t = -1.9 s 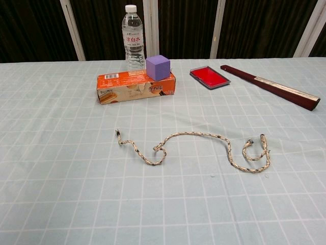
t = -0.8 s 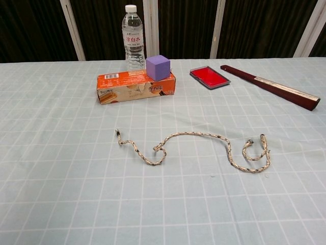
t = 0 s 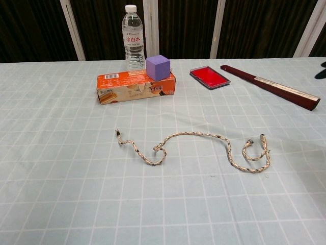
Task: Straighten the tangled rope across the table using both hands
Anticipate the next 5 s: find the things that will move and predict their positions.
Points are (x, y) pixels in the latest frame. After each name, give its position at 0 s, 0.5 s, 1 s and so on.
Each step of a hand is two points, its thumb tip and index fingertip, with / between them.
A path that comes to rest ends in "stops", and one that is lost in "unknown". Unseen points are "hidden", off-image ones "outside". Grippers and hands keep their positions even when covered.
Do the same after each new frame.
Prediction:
beige braided rope: (204, 147) (204, 147) (204, 147) (204, 147) (204, 147) (204, 147) (204, 147) (204, 148) (204, 145) (209, 135) (211, 134)
right robot hand: (325, 125)/(316, 77) (262, 109)/(239, 62) (249, 147)/(231, 115) (256, 162)/(245, 139) (257, 163)/(253, 152) (256, 160)/(254, 154) (257, 158)/(256, 155) (259, 161)/(258, 159) (261, 146)/(260, 143) (280, 112)/(279, 109) (285, 108)/(284, 104)

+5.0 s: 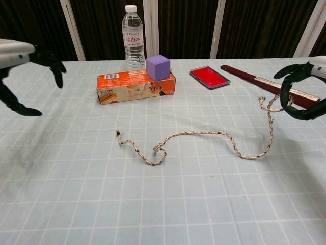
beige braided rope: (211, 134) (213, 134) (215, 134) (217, 135) (217, 135) (218, 135) (219, 135) (217, 131) (209, 125) (187, 113) (171, 112)
left robot hand: (41, 114)/(60, 87) (90, 139)/(104, 120) (119, 148)/(127, 137) (123, 143)/(127, 136) (121, 145)/(124, 140) (124, 144)/(126, 140) (125, 144)/(126, 141) (112, 132)/(114, 129) (86, 115)/(87, 112) (37, 100)/(39, 96) (7, 110)/(8, 106)
right robot hand: (285, 108)/(284, 104) (290, 107)/(289, 104) (296, 109)/(295, 106) (301, 112)/(300, 109) (299, 111)/(298, 108) (301, 112)/(299, 109) (302, 113)/(301, 110) (315, 106)/(313, 102) (322, 102)/(321, 98) outside outside

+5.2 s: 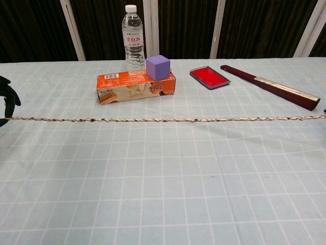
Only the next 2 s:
beige braided rope: (171, 120) (178, 137) (183, 150) (185, 155) (186, 156)
left robot hand: (7, 120)/(8, 117) (19, 144)/(21, 141) (25, 152)/(27, 149) (25, 159)/(32, 148) (21, 159)/(38, 130)

